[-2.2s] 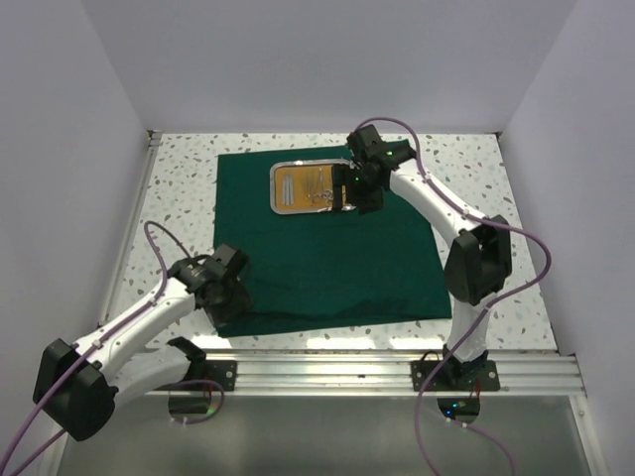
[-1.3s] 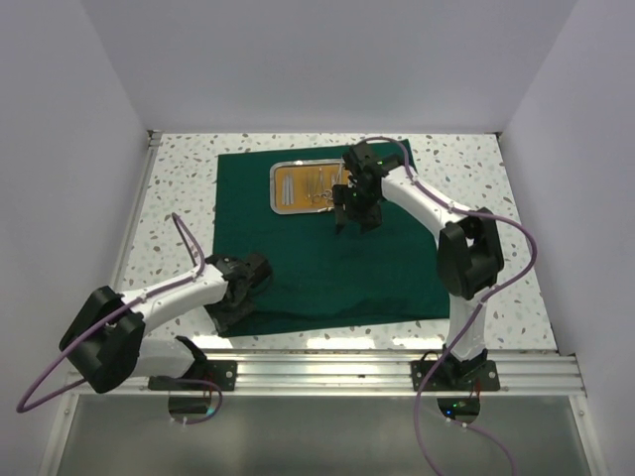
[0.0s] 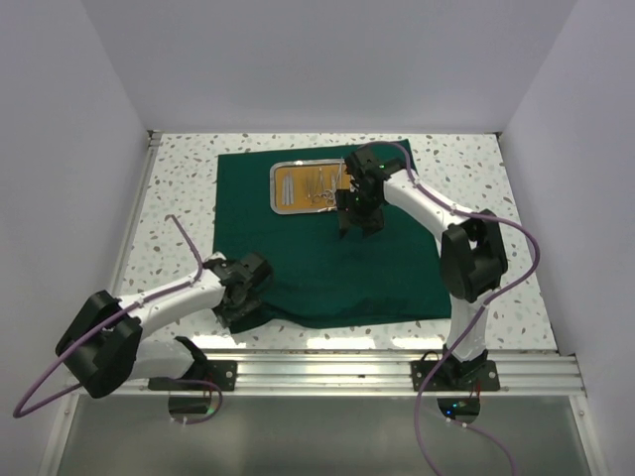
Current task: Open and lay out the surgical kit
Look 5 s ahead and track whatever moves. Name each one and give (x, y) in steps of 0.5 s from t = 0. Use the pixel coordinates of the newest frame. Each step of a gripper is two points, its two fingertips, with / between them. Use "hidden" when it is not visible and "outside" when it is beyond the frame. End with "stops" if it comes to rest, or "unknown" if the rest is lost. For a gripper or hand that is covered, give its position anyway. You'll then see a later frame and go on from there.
green surgical drape: (329, 240) (329, 240) (328, 241) (328, 241) (328, 241) (324, 250) (321, 259) (324, 256) (324, 256) (324, 256) (321, 249)
steel instrument tray with orange liner: (315, 186) (315, 186) (315, 186) (315, 186) (315, 186) (311, 195) (309, 203) (311, 201) (311, 201) (311, 201) (311, 194)
flat steel scalpel handle: (284, 190) (284, 190) (284, 190) (284, 190) (284, 190) (280, 198) (276, 207) hidden (280, 206) (280, 206) (281, 197)
flat steel scalpel handle: (288, 189) (288, 189) (288, 189) (288, 189) (288, 189) (284, 197) (280, 206) hidden (284, 205) (284, 205) (285, 197)
robot's left gripper: (232, 321)/(248, 311) (244, 305)/(245, 305) (240, 312)/(242, 311) (227, 325)/(261, 304) (274, 303)/(307, 292) (283, 317)/(313, 311) (258, 335)/(292, 331) (266, 209)/(302, 200) (213, 205)/(243, 193) (217, 206)/(241, 194) (216, 187)/(240, 177)
robot's right gripper: (342, 236)/(363, 235) (342, 233)/(362, 232) (341, 232)/(360, 232) (341, 236)/(360, 236) (356, 249)/(370, 248) (394, 254)/(394, 254) (398, 244)/(398, 244) (407, 221)/(414, 224) (392, 127)/(413, 140) (395, 157)/(396, 159) (394, 168)/(394, 168)

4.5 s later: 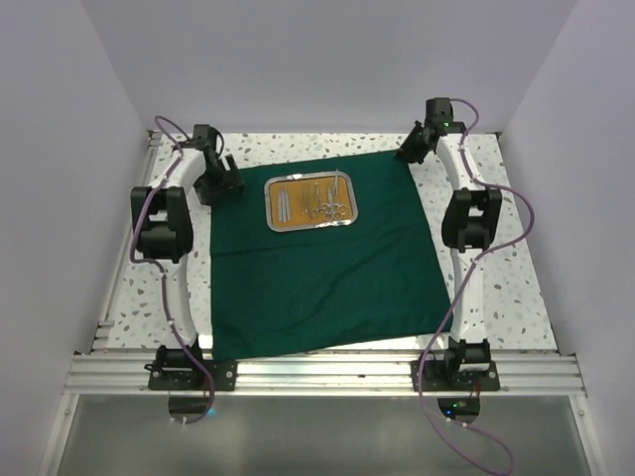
green surgical drape: (324, 256) (321, 249) (317, 242) stops
steel instrument tray with orange liner: (311, 201) (311, 194) (312, 187) stops
flat steel scalpel handle: (280, 206) (281, 197) (282, 187) stops
flat steel scalpel handle: (284, 205) (285, 196) (286, 187) stops
robot's left gripper: (217, 205)/(241, 194) (217, 186)/(240, 176) (227, 172)/(250, 159) (219, 153)/(243, 138) (262, 155)/(287, 147) (266, 177)/(290, 172) (260, 172)/(285, 170) (264, 159)/(289, 158) (273, 178)/(296, 178) (281, 181)/(293, 182) (288, 179)/(290, 179)
robot's right gripper: (394, 158)/(396, 159) (394, 167)/(394, 167) (415, 157)/(416, 158) (413, 130)/(432, 150) (392, 168)/(419, 183) (405, 195)/(434, 209) (405, 204)/(434, 218) (405, 207)/(433, 220) (407, 214)/(434, 225) (408, 215)/(433, 225) (409, 219)/(432, 229)

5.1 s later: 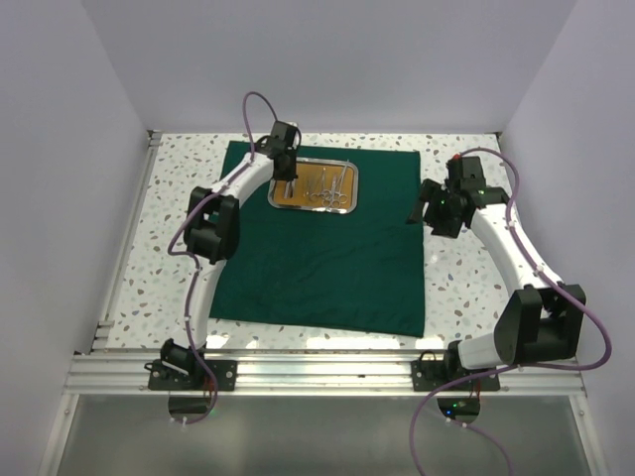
flat steel scalpel handle: (286, 184) (287, 184) (288, 185) (289, 185) (291, 186) (289, 184) (274, 183) (256, 183) stops
robot's left gripper: (289, 179)/(290, 179) (289, 179)/(290, 179) (290, 183)/(291, 183) (292, 183)/(296, 183) (289, 182)/(296, 183) (291, 183)/(291, 183) (276, 179)/(276, 179) (275, 177)/(275, 177) (270, 178)/(272, 178) (243, 181)/(245, 181) (241, 182)/(251, 179)
robot's right gripper: (408, 221)/(432, 231) (410, 222)/(433, 232) (410, 224)/(432, 233) (410, 224)/(432, 234) (408, 222)/(431, 232) (408, 222)/(430, 231) (405, 223)/(425, 232) (403, 224)/(422, 233) stops

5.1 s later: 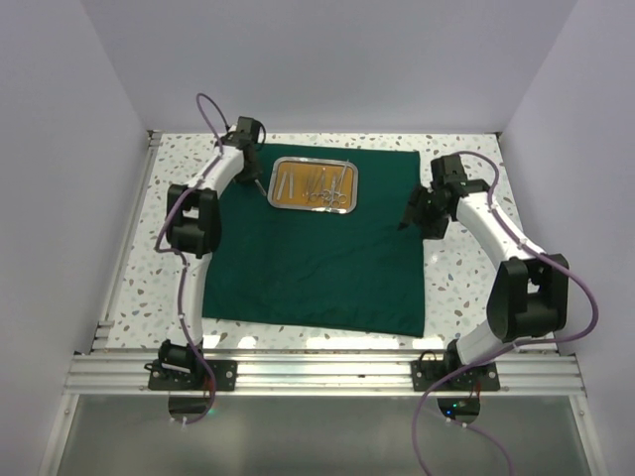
robot's left gripper: (243, 181)/(252, 179) (246, 172)/(255, 169) (251, 178)/(260, 176) (256, 178)/(257, 178) (254, 176)/(255, 176) (248, 176)/(256, 174) (255, 183)/(263, 181) (257, 181)/(257, 181) (251, 187)/(251, 187) (243, 184)/(260, 181) (250, 172)/(259, 170)
robot's right gripper: (400, 228)/(420, 236) (398, 224)/(417, 231) (397, 220)/(416, 226) (397, 220)/(416, 226) (395, 219)/(414, 225) (393, 196)/(412, 203) (395, 205)/(414, 211) (395, 204)/(414, 210) (394, 203)/(413, 209) (392, 204)/(410, 210) (392, 212)/(411, 218)

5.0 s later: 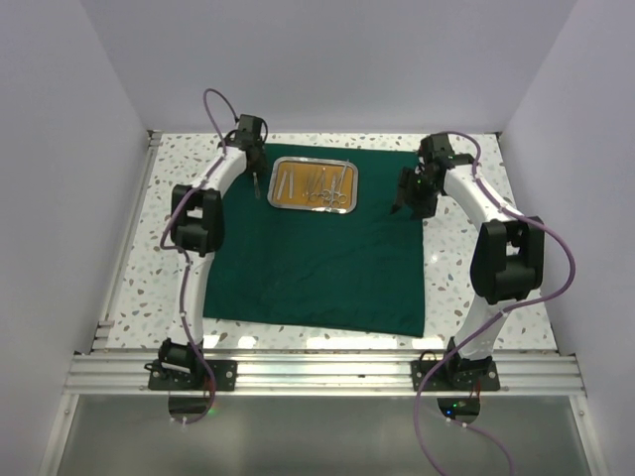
flat steel scalpel handle: (256, 185) (255, 185) (255, 185) (252, 189) (251, 190) (251, 190) (250, 190) (249, 191) (248, 207) (244, 248) (243, 269)
robot's left gripper: (249, 172)/(260, 170) (252, 170)/(253, 170) (253, 168)/(253, 168) (247, 170)/(247, 170) (253, 207)/(257, 207) (249, 168)/(261, 166) (243, 174)/(254, 172) (248, 172)/(249, 172) (249, 190)/(249, 190) (251, 229)/(251, 229) (242, 243)/(253, 243)

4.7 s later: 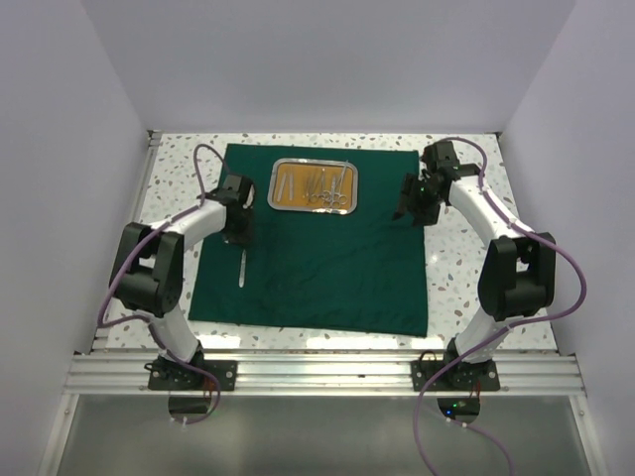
flat steel scalpel handle: (281, 186) (281, 186) (281, 186) (281, 186) (281, 186) (281, 186) (281, 186) (281, 186) (279, 190) (275, 200) (274, 202)
robot's left gripper: (245, 243)/(245, 243) (241, 213)/(262, 212) (267, 166)/(285, 166) (274, 174)/(289, 174) (279, 176)/(292, 176) (280, 176)/(285, 176) (280, 177)/(288, 178) (282, 178)/(282, 178) (282, 180)/(282, 180) (276, 180)/(276, 180) (270, 200)/(278, 201)

